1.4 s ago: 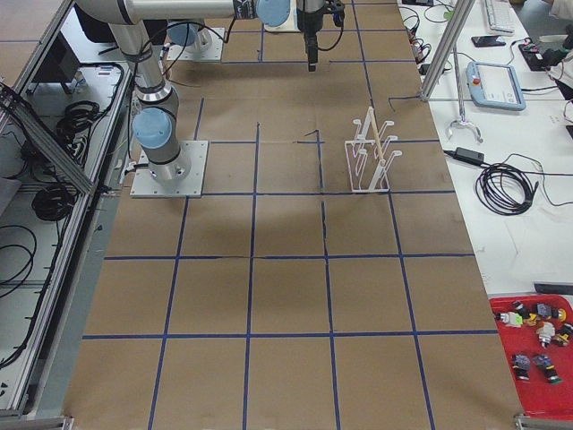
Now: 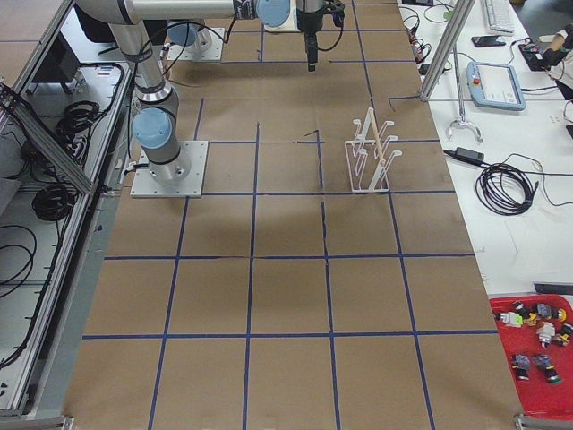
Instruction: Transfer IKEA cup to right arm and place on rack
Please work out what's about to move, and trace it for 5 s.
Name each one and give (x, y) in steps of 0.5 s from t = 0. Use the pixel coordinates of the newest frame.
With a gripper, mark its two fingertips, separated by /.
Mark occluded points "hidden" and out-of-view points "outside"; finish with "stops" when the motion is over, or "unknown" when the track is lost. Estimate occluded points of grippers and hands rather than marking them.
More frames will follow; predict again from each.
robot's left gripper: outside outside outside outside outside/(301, 1) (304, 4)/(303, 13) (302, 11)/(300, 20) (301, 13)/(300, 22) (301, 17)/(301, 20) (303, 11)/(303, 12) outside
robot's right gripper: (309, 54)/(312, 71) (309, 54)/(312, 71) (309, 54)/(312, 71) (309, 54)/(312, 71) (309, 54)/(312, 71) (309, 54)/(311, 71) (309, 54)/(311, 71) (308, 54)/(311, 71) (309, 56)/(311, 73) (314, 52)/(316, 70) (332, 39)/(327, 62)

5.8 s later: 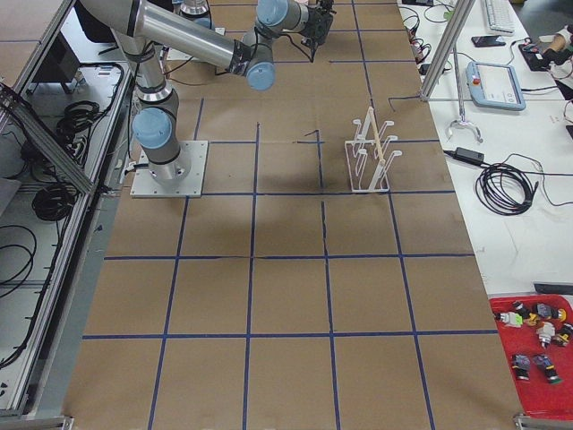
robot's left gripper: outside outside outside outside (343, 6)/(342, 6) (331, 13)/(331, 13) (327, 16)/(327, 16) stops

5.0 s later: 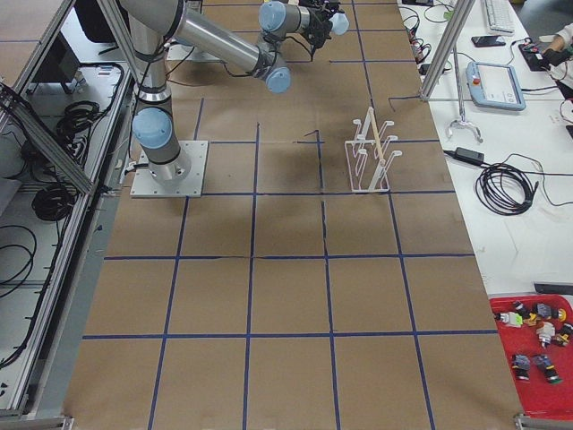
light blue cup: (338, 21) (338, 22) (338, 22) (338, 22) (338, 22) (338, 22) (344, 26) (362, 40) (378, 60) (394, 81) (405, 99)
robot's left gripper: (327, 18)/(327, 18) (327, 18)/(327, 18) (327, 18)/(327, 18) (328, 17)/(327, 17) (331, 16)/(327, 16) (337, 11)/(321, 13) outside/(323, 1) outside outside outside/(332, 1) outside
robot's right gripper: (343, 14)/(331, 37) (347, 13)/(335, 36) (347, 14)/(336, 35) (346, 16)/(337, 33) (346, 16)/(337, 32) (346, 15)/(337, 32) (350, 18)/(341, 34) (370, 30)/(364, 49) (383, 50)/(385, 69) (404, 74)/(412, 87) (411, 95)/(419, 106)

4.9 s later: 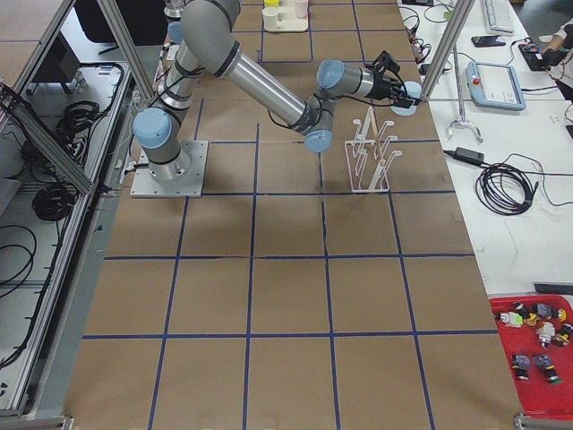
light blue cup: (406, 98) (400, 106) (393, 114) (388, 127) stops
cream white cup: (270, 19) (270, 19) (270, 19) (270, 19) (270, 19) (270, 19) (270, 19) (270, 19) (270, 19) (271, 18) (276, 7)
robot's left gripper: outside outside outside outside outside outside (273, 2)/(273, 11) (274, 10)/(274, 19) (273, 12)/(273, 20) (272, 17)/(272, 18) (275, 10)/(275, 10)
robot's right gripper: (411, 91)/(419, 103) (407, 103)/(414, 114) (399, 110)/(406, 121) (393, 107)/(401, 121) (395, 99)/(405, 115) (395, 73)/(408, 89) (393, 48)/(405, 67) (392, 42)/(402, 64) (389, 32)/(391, 60) (374, 34)/(366, 62) (362, 32)/(354, 59)

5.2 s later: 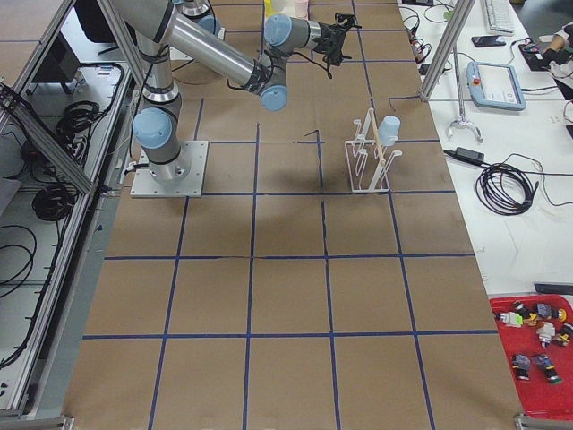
cream white cup: (278, 4) hidden hidden hidden hidden hidden hidden (351, 9) (345, 12) (343, 14) (342, 17)
robot's left gripper: (278, 1)/(278, 1) outside outside outside outside outside outside (340, 10)/(340, 10) (334, 10)/(333, 10) (332, 17)/(332, 17) (332, 18)/(332, 18)
robot's right gripper: (361, 30)/(352, 57) (359, 28)/(349, 55) (359, 28)/(349, 54) (354, 23)/(344, 49) (347, 30)/(337, 55) (347, 31)/(336, 56) (347, 31)/(336, 56) (346, 31)/(335, 55) (346, 33)/(334, 56) (346, 23)/(333, 47) (344, 18)/(332, 41)

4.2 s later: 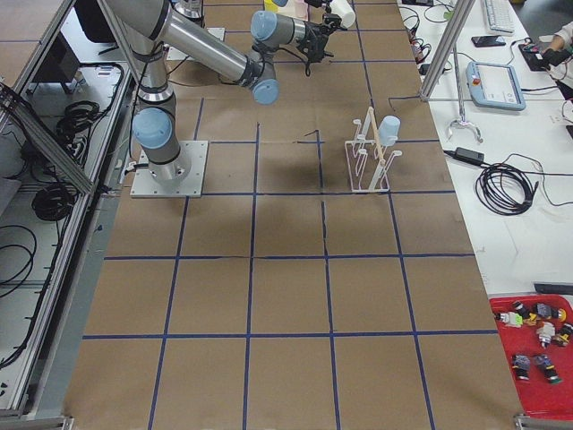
cream white cup: (343, 13) (343, 15) (342, 17) (342, 19) (343, 19) (344, 20) (344, 20) (344, 20) (344, 21) (348, 22) (358, 25)
robot's left gripper: (333, 13)/(332, 13) (332, 17)/(332, 17) (332, 18)/(332, 18) (332, 18)/(332, 18) (332, 18)/(332, 18) (332, 17)/(332, 17) (332, 17)/(332, 17) (333, 17)/(331, 17) (336, 16)/(330, 16) (343, 9)/(324, 11) outside
robot's right gripper: (346, 31)/(334, 54) (345, 21)/(332, 44) (345, 16)/(333, 39) (349, 12)/(336, 35) (353, 12)/(341, 35) (355, 13)/(342, 35) (354, 13)/(343, 34) stops

